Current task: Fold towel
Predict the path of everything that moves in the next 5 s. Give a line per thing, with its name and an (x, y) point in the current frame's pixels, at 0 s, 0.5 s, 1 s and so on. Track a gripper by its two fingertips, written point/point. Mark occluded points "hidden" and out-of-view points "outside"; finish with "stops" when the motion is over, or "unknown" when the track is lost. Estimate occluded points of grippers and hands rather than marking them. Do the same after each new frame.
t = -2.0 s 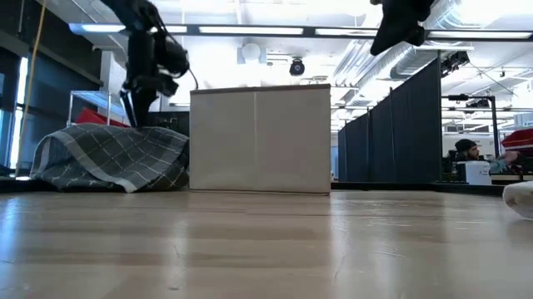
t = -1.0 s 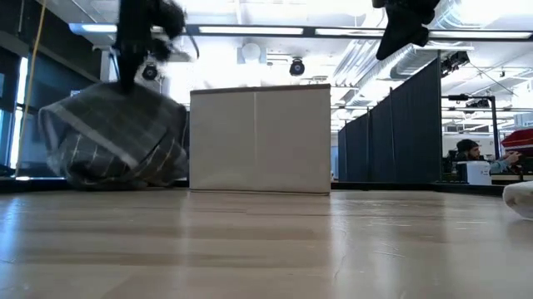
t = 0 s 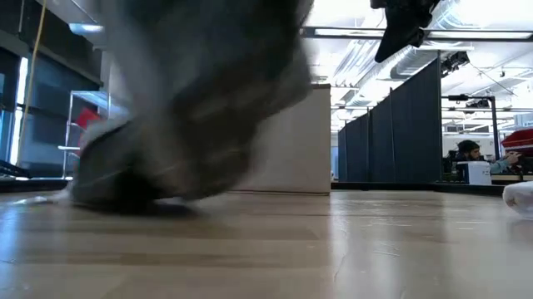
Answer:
gray checked kitchen towel: (187, 104) (229, 174) (229, 180) (232, 180) (232, 182) (229, 182) (227, 182) (227, 182) (227, 182) (226, 182) (220, 182)
left gripper: outside (185, 93)/(192, 92) (172, 125)/(177, 122) (162, 106)/(176, 96) (213, 133)/(222, 130) outside outside (273, 93)/(277, 90) (279, 102)/(284, 99) (280, 127)/(286, 123) (267, 149)/(274, 145)
right gripper: (375, 61)/(379, 62) (376, 61)/(381, 62) (376, 61)/(381, 63) (376, 62)/(380, 64) (373, 74)/(377, 76) (360, 76)/(385, 83) (349, 74)/(391, 87) (344, 59)/(386, 77) (350, 59)/(393, 74) (359, 66)/(401, 75) (361, 69)/(402, 76)

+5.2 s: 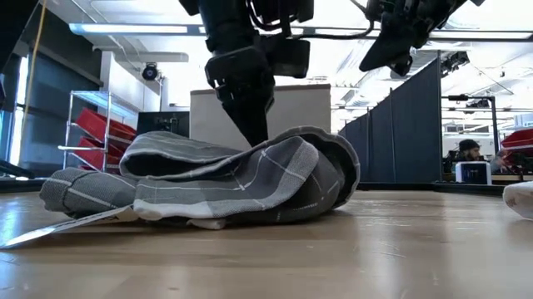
gray checked kitchen towel: (217, 182) (219, 182) (227, 182) (235, 181) (234, 181) (230, 182) (230, 180) (230, 175) (296, 148) (363, 118) (285, 133)
left gripper: (260, 154)/(266, 152) (268, 143)/(277, 139) (262, 161)/(274, 158) (262, 158)/(269, 156) (254, 160)/(260, 157) (259, 167)/(267, 165) (257, 166)/(264, 163) (261, 134)/(266, 132) outside outside outside
right gripper: (361, 70)/(402, 76) (360, 69)/(403, 76) (362, 71)/(405, 76) (363, 72)/(406, 76) (363, 72)/(405, 76) (362, 73)/(405, 76) (362, 74)/(405, 76) (362, 75)/(405, 76) (362, 66)/(404, 70) (355, 51)/(400, 62) (333, 40)/(386, 60)

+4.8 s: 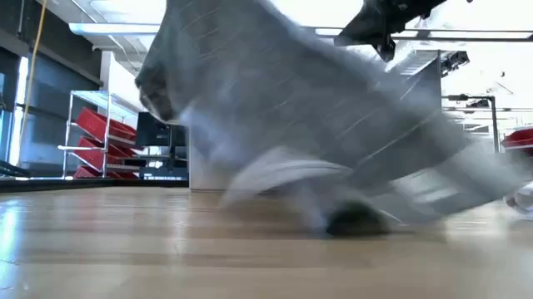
gray checked kitchen towel: (304, 125) (256, 145) (224, 169) (221, 187) (226, 188) (240, 192) (271, 193) (287, 193) stops
left gripper: outside outside (231, 29)/(275, 4) (197, 38)/(212, 27) (157, 108)/(162, 104) (105, 176)/(111, 173) (117, 174)/(123, 170) (159, 150)/(166, 146) (172, 148)/(179, 144) stops
right gripper: (335, 43)/(387, 61) (330, 34)/(385, 59) (330, 33)/(389, 61) (324, 66)/(387, 81) (313, 133)/(371, 135) (339, 182)/(361, 182) (403, 168)/(411, 167) (434, 172)/(448, 170) (430, 192)/(449, 191) (432, 196)/(447, 195) (433, 200)/(446, 200)

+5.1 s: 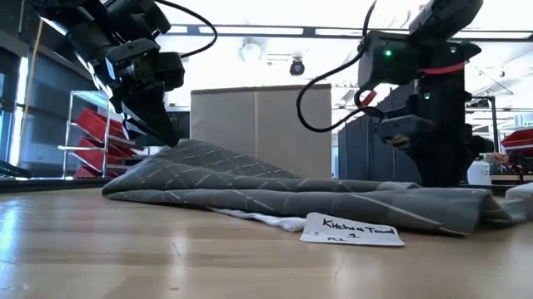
gray checked kitchen towel: (289, 194) (285, 169) (291, 150) (325, 137) (366, 149) (363, 149) (356, 149) (351, 149) (346, 149) stops
left gripper: (172, 148)/(177, 144) (170, 95)/(208, 82) (176, 56)/(212, 42) (206, 50)/(211, 43) (250, 124)/(257, 120) (215, 116)/(232, 110) (206, 99)/(237, 85) (210, 96)/(250, 72) (265, 97)/(268, 68) (256, 125)/(259, 111) (264, 91)/(261, 74)
right gripper: (433, 201)/(446, 201) (332, 75)/(343, 75) (272, 0)/(281, 0) outside outside outside outside outside outside outside outside

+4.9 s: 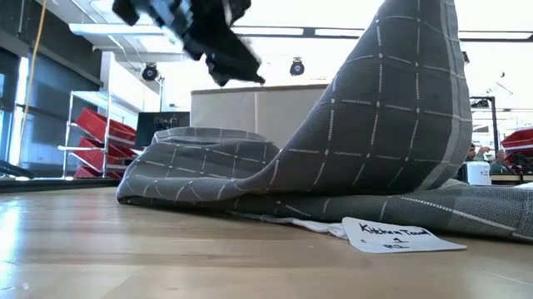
gray checked kitchen towel: (346, 149) (346, 150) (345, 151) (332, 148) (275, 133) (240, 135) (230, 148) (220, 160) (212, 170) stops
left gripper: (264, 82)/(260, 65) (263, 125)/(264, 113) (257, 163)/(264, 157) (240, 155)/(248, 150) (216, 51)/(223, 47) (97, 64)/(105, 60) (67, 93)/(76, 89) (37, 122)/(48, 118) (15, 145)/(29, 140) (23, 150)/(43, 142) (27, 159)/(46, 153)
right gripper: outside outside outside outside outside (389, 3)/(397, 3) (385, 19)/(394, 19) (382, 34)/(391, 35) (376, 48)/(386, 50) (365, 54)/(375, 56) (361, 56)/(371, 58)

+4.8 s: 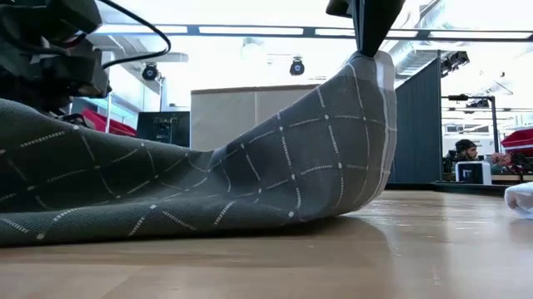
gray checked kitchen towel: (208, 171) (208, 171) (206, 169) (199, 148) (207, 114) (246, 108) (281, 146) (287, 164) (284, 163) (282, 153) (279, 137)
left gripper: (25, 156)/(46, 149) (29, 164)/(46, 159) (51, 154)/(59, 152) (93, 80)/(101, 79) (146, 0)/(152, 0) outside (118, 73)/(127, 70) (85, 137)/(93, 134) (102, 125)/(110, 122) (117, 97)/(125, 93) (142, 55)/(150, 49)
right gripper: (362, 56)/(372, 57) (360, 56)/(370, 58) (359, 53)/(369, 56) (361, 49)/(370, 51) outside outside (453, 30)/(460, 32) (451, 60)/(459, 63) (449, 61)/(457, 64) (452, 47)/(460, 50) (458, 27)/(466, 29)

